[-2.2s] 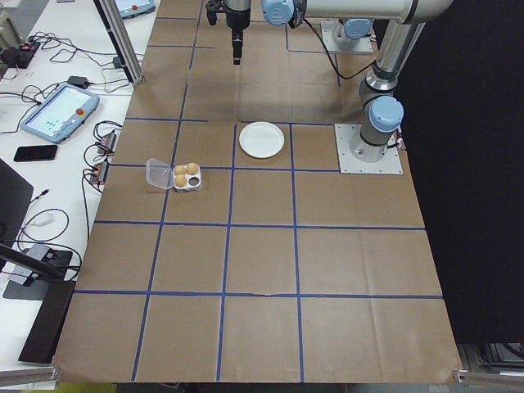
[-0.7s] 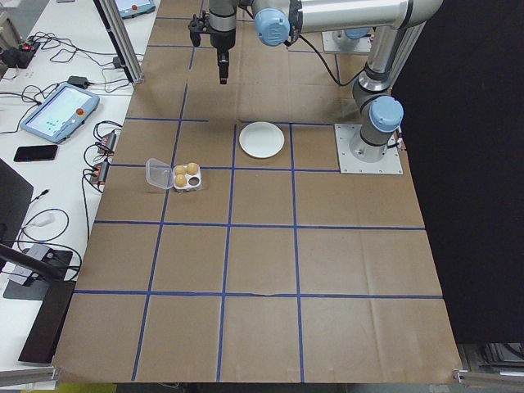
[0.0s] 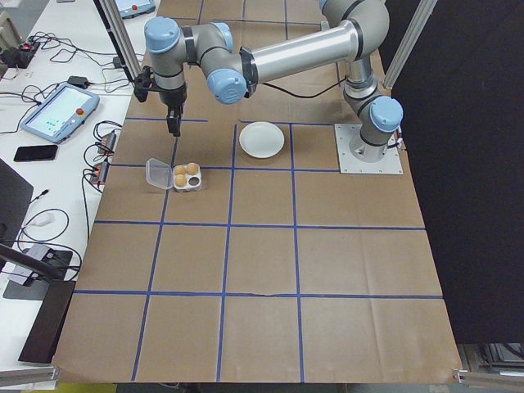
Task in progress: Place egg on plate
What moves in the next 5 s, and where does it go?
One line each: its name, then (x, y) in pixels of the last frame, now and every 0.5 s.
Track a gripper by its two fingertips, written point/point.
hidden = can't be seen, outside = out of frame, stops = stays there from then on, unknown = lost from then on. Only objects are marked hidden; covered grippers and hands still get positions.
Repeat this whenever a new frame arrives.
brown egg: (192, 169) (192, 169) (192, 169) (192, 169) (192, 169) (192, 169) (192, 169) (193, 166) (196, 157) (214, 149) (240, 142)
black robot gripper: (175, 137)/(177, 129) (180, 151)/(182, 143) (185, 166)/(187, 157) (189, 177)/(191, 168) (190, 178)/(192, 168) (191, 178)/(192, 169) (191, 177)/(192, 169) (192, 173)/(193, 166) (195, 164)/(196, 157) (214, 156)/(214, 149) (240, 148)/(240, 141)

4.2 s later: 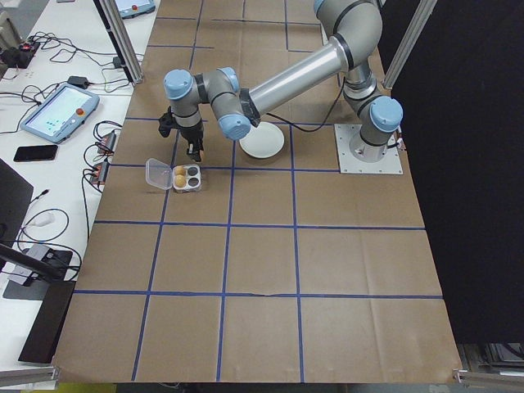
brown egg: (197, 154) (223, 147) (250, 140) (260, 136) (254, 135) (247, 135) (246, 135) (246, 135) (246, 135) hidden hidden
black robot gripper: (196, 161)/(197, 154) (223, 153)/(223, 146) (249, 145)/(250, 138) (256, 138)/(256, 131) (242, 133)/(243, 126) (228, 128)/(229, 120) (211, 137)/(212, 129) (192, 153)/(193, 145) (176, 169)/(180, 161) (170, 180)/(185, 176) (172, 182)/(188, 179)

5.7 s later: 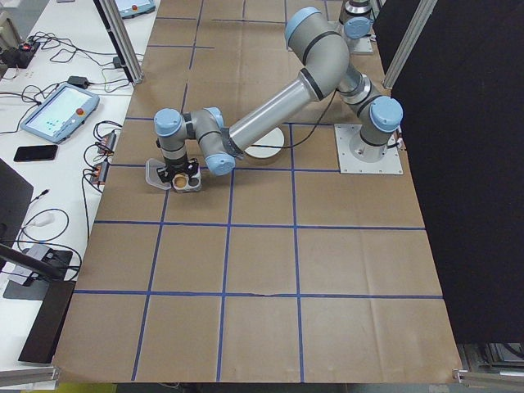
brown egg: (180, 180) (180, 179) (188, 172) (214, 154) (241, 135) (246, 137) (246, 144) (249, 147) stops
black robot gripper: (174, 183)/(187, 181) (173, 182)/(187, 179) (182, 175)/(194, 172) (211, 157)/(218, 153) (239, 140)/(242, 134) (248, 141)/(250, 133) (254, 145)/(254, 136) (244, 137)/(244, 129) (220, 142)/(221, 133) (185, 162)/(187, 153) (175, 176)/(179, 166)

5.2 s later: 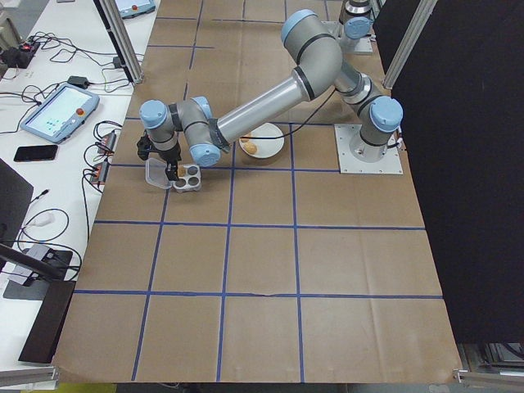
brown egg: (179, 171) (179, 171) (179, 170) (179, 170) (207, 146) (237, 121) (256, 129) (262, 138) (260, 143) stops
black robot gripper: (174, 180)/(178, 170) (174, 179)/(179, 169) (175, 177)/(179, 169) (176, 175)/(179, 169) (204, 152)/(207, 145) (235, 126)/(236, 120) (255, 134)/(255, 128) (256, 128)/(256, 121) (249, 109)/(249, 102) (248, 85)/(248, 78) (246, 67)/(246, 61)

